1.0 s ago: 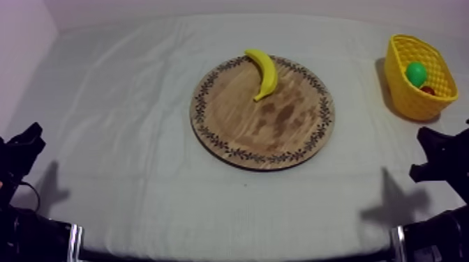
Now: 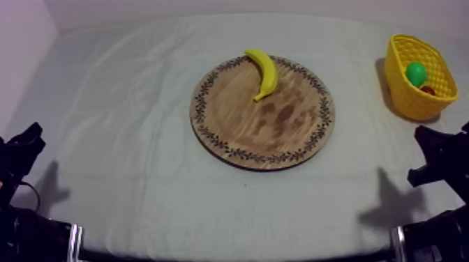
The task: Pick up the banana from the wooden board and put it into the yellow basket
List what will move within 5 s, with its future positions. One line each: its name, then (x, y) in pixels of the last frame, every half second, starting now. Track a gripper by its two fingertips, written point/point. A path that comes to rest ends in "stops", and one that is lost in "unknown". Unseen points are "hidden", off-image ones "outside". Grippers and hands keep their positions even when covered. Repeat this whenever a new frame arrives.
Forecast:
yellow banana: (267, 73) (267, 73) (267, 73) (267, 73) (267, 73) (267, 73) (267, 73) (267, 73) (267, 74) (288, 73) (344, 69)
robot's right gripper: (424, 138)/(424, 138) (428, 98)/(430, 98) outside outside (277, 35)/(281, 34) (264, 56)/(301, 46) (262, 67)/(303, 54) (259, 77)/(296, 64) (257, 73)/(284, 62) (261, 72)/(275, 65) (289, 38)/(307, 31)

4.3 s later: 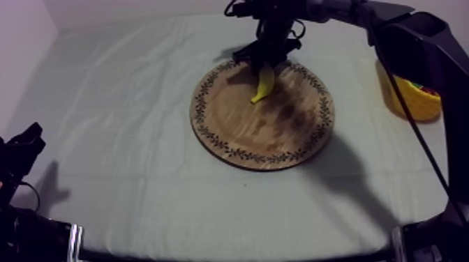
yellow banana: (265, 75) (321, 70) (377, 66) (433, 61) (427, 52) (418, 58) (414, 67) (404, 72) stops
robot's right gripper: (260, 74)/(275, 67) (269, 53)/(285, 46) (344, 29)/(362, 24) (430, 59)/(446, 58) (446, 51)/(460, 53) (415, 56)/(429, 58) (411, 63)/(429, 65) (426, 38)/(445, 41) (444, 67)/(453, 65) outside (445, 113)/(446, 113)

